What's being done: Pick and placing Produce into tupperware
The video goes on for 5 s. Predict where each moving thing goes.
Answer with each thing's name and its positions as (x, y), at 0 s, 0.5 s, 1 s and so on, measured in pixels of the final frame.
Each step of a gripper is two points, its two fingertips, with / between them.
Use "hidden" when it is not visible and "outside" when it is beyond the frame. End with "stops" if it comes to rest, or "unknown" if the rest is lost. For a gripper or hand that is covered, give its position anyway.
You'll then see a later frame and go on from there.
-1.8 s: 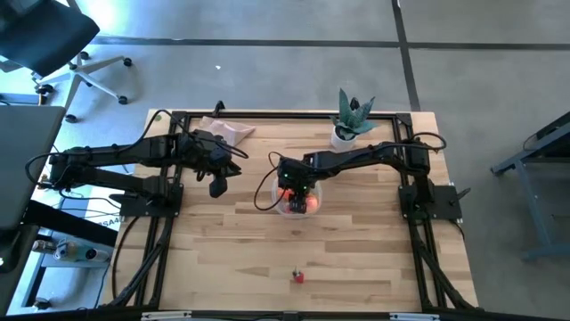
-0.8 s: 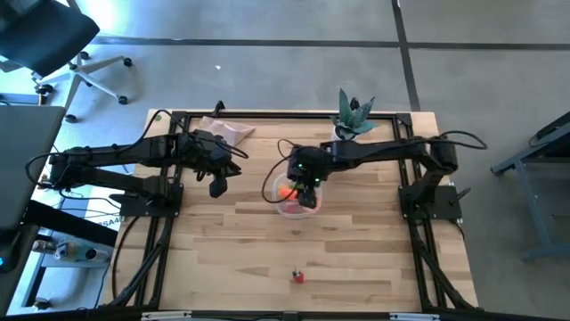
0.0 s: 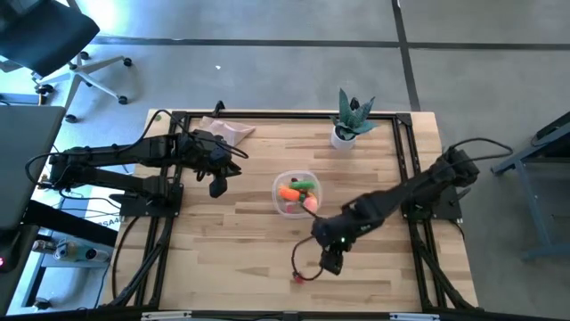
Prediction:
robot's right gripper: (327, 265)/(332, 253) (324, 266)/(333, 256) (306, 280)/(315, 271) (301, 282)/(310, 274) (298, 283)/(308, 275) (296, 281)/(304, 273) (296, 282)/(304, 274) (298, 281)/(306, 271) (299, 276)/(306, 268) (301, 272)/(308, 264) (304, 271)/(309, 265)

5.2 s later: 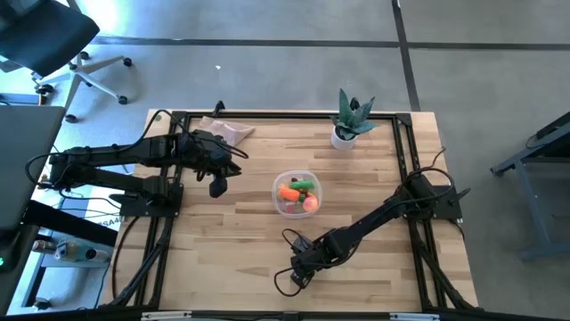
robot's right gripper: (304, 271)/(309, 265) (300, 273)/(304, 267) (299, 217)/(303, 209) (298, 174)/(303, 168) (297, 187)/(302, 181) (297, 187)/(301, 181) (296, 187)/(302, 179) (303, 179)/(308, 171) (355, 169)/(357, 164) (370, 180)/(369, 178) (408, 147)/(407, 145)

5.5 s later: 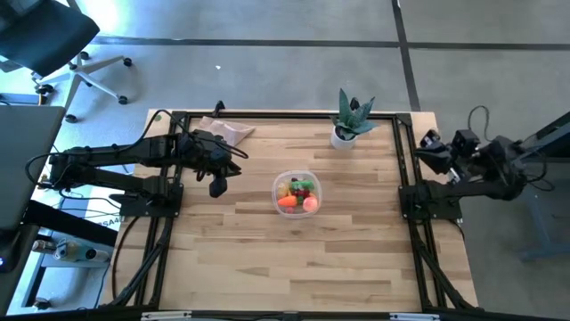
robot's left gripper: (241, 170)/(241, 173) (241, 170)/(241, 173) (241, 170)/(241, 173) (241, 170)/(241, 173) (241, 170)/(241, 173) (242, 170)/(242, 172) (247, 169)/(247, 171) (224, 161)/(223, 164) (176, 151)/(175, 154) (208, 161)/(207, 164) (221, 168)/(221, 171)
robot's right gripper: (416, 152)/(415, 151) (385, 174)/(384, 174) (370, 183)/(370, 183) (360, 183)/(360, 183) stops

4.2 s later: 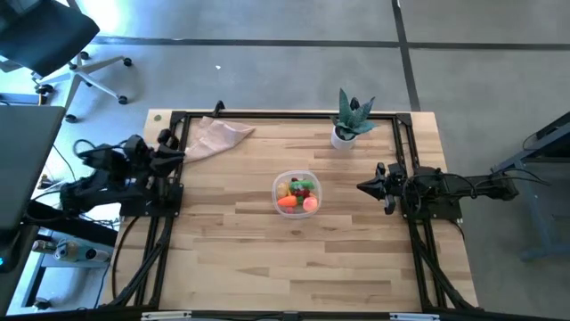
robot's left gripper: (186, 155)/(184, 158) (214, 165)/(213, 168) (225, 170)/(224, 172) (228, 178)/(228, 180) stops

